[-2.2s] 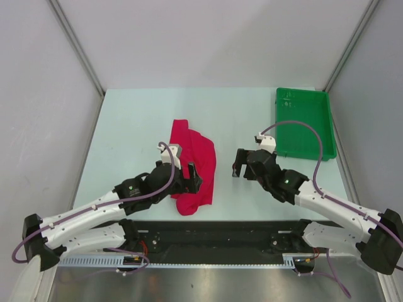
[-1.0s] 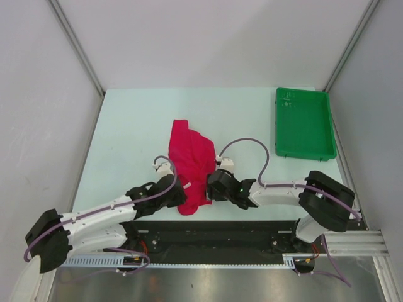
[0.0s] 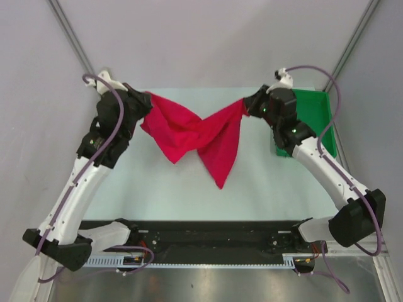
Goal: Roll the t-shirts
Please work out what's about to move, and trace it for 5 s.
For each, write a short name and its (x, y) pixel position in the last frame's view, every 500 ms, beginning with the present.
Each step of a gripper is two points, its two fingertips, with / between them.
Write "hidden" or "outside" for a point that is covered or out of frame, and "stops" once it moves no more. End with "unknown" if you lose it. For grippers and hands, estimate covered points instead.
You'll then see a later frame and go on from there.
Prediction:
red t-shirt: (196, 133) (182, 105) (185, 138) (203, 159) (202, 159) (201, 159) (200, 159) (196, 151) (188, 137) stops
robot's left gripper: (148, 94)/(148, 94) (105, 56)/(105, 56) (77, 92)/(77, 92) (128, 117)/(141, 103) (133, 170)/(139, 161) (144, 127)/(152, 117) (154, 124)/(154, 124) (138, 102)/(138, 102) (136, 87)/(136, 87) (127, 124)/(136, 109) (123, 178)/(129, 166)
robot's right gripper: (245, 100)/(245, 100) (267, 46)/(267, 46) (280, 68)/(280, 68) (248, 91)/(261, 93) (240, 138)/(254, 139) (245, 129)/(258, 133) (243, 120)/(254, 125) (246, 111)/(246, 111) (244, 90)/(244, 90) (246, 97)/(259, 103) (249, 154)/(260, 157)

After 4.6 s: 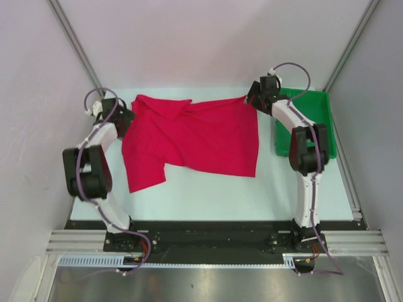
red t-shirt: (188, 137) (188, 137) (188, 137) (188, 137) (188, 137) (188, 137) (188, 139) (187, 140) (187, 141) (185, 144) (184, 147)
robot's left gripper: (125, 131)/(133, 118) (123, 179)/(129, 167) (123, 179)/(127, 170) (125, 176)/(125, 176) (122, 182)/(130, 168) (127, 170)/(128, 168) (128, 177)/(128, 177) (125, 177)/(125, 177) (124, 176)/(124, 176) (113, 155)/(113, 155) (85, 125)/(85, 125)
robot's right gripper: (246, 102)/(259, 108) (251, 161)/(261, 164) (249, 168)/(259, 172) (249, 176)/(253, 177) (253, 173)/(253, 173) (256, 171)/(256, 171) (250, 172)/(256, 174) (250, 173)/(259, 176) (252, 173)/(252, 173) (260, 148)/(260, 148) (278, 115)/(278, 115)

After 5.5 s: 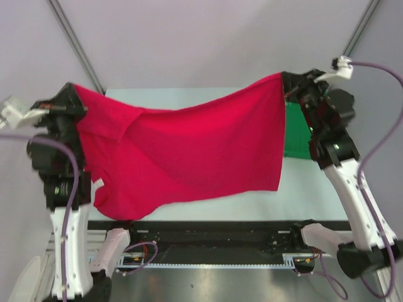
red t-shirt: (183, 150) (183, 103) (185, 76) (188, 130) (188, 139) (188, 134) (188, 131) stops
robot's left gripper: (70, 82)/(70, 82) (89, 15)/(89, 15) (105, 81)/(105, 81) (122, 171)/(122, 171) (117, 186)/(117, 186) (121, 160)/(121, 160) (124, 145)/(124, 145) (125, 139)/(125, 139) (122, 137)/(132, 126) (111, 162)/(115, 154) (118, 169)/(121, 162)
robot's right gripper: (284, 72)/(284, 72) (277, 25)/(277, 25) (274, 77)/(274, 77) (264, 153)/(264, 153) (268, 167)/(268, 167) (263, 151)/(263, 151) (262, 139)/(262, 139) (263, 139)/(263, 139) (259, 133)/(268, 137) (255, 145)/(265, 148) (254, 150)/(263, 154)

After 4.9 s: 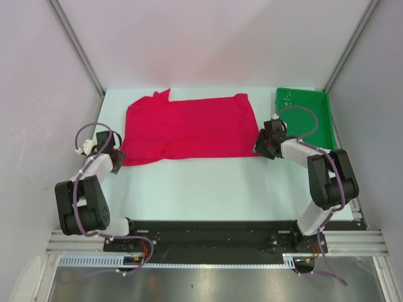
red t-shirt: (188, 129) (188, 129) (188, 129) (188, 130) (188, 137) stops
robot's left gripper: (117, 168)/(120, 161) (119, 167)/(122, 162) (120, 162)/(120, 162) (112, 159)/(112, 159) (107, 173)/(112, 165) (112, 166)/(119, 157) (122, 170)/(125, 165) (124, 166)/(125, 165) (126, 162)/(126, 162) (126, 155)/(126, 155) (127, 144)/(127, 144)
robot's right gripper: (254, 151)/(263, 154) (254, 149)/(263, 153) (257, 151)/(265, 155) (262, 154)/(262, 154) (265, 165)/(268, 166) (252, 161)/(260, 162) (196, 157)/(203, 156) (163, 165)/(169, 163) (156, 169)/(161, 167) (154, 165)/(154, 165) (158, 162)/(163, 161)

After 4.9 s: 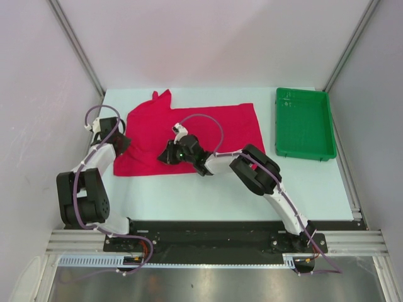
robot's left gripper: (127, 145)/(127, 145) (127, 144)/(127, 144) (128, 144)/(128, 144) (130, 138)/(130, 138) (138, 135)/(138, 135) (133, 131)/(141, 122) (135, 93)/(146, 85) (143, 90)/(155, 86) (153, 97)/(160, 91) (153, 93)/(158, 89) (152, 99)/(159, 92)
robot's right gripper: (158, 159)/(159, 159) (152, 168)/(158, 167) (153, 164)/(154, 164) (163, 155)/(163, 155) (168, 145)/(168, 145) (184, 134)/(188, 135) (205, 121)/(210, 122) (208, 123)/(214, 124) (213, 121)/(218, 122) (233, 111)/(240, 113) (242, 109)/(252, 111)

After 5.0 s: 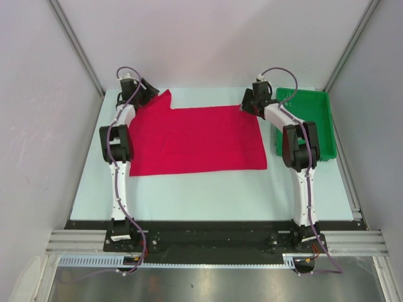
red t-shirt: (188, 139) (188, 139) (188, 139) (188, 139) (188, 138) (189, 137) (190, 142) (190, 147) stops
robot's left gripper: (152, 99)/(159, 92) (158, 98)/(159, 97) (160, 97)/(160, 97) (159, 96)/(159, 96) (150, 83)/(150, 83) (147, 86)/(147, 86) (141, 98)/(141, 98) (131, 113)/(131, 113) (133, 130)/(133, 130) (134, 133)/(134, 133) (134, 134)/(134, 134)
robot's right gripper: (242, 109)/(252, 111) (250, 108)/(260, 111) (249, 102)/(256, 105) (249, 104)/(249, 105) (252, 105)/(252, 105) (255, 99)/(255, 99) (261, 108)/(261, 108) (262, 120)/(262, 120) (257, 125)/(264, 127) (256, 130)/(262, 132) (259, 126)/(266, 129)

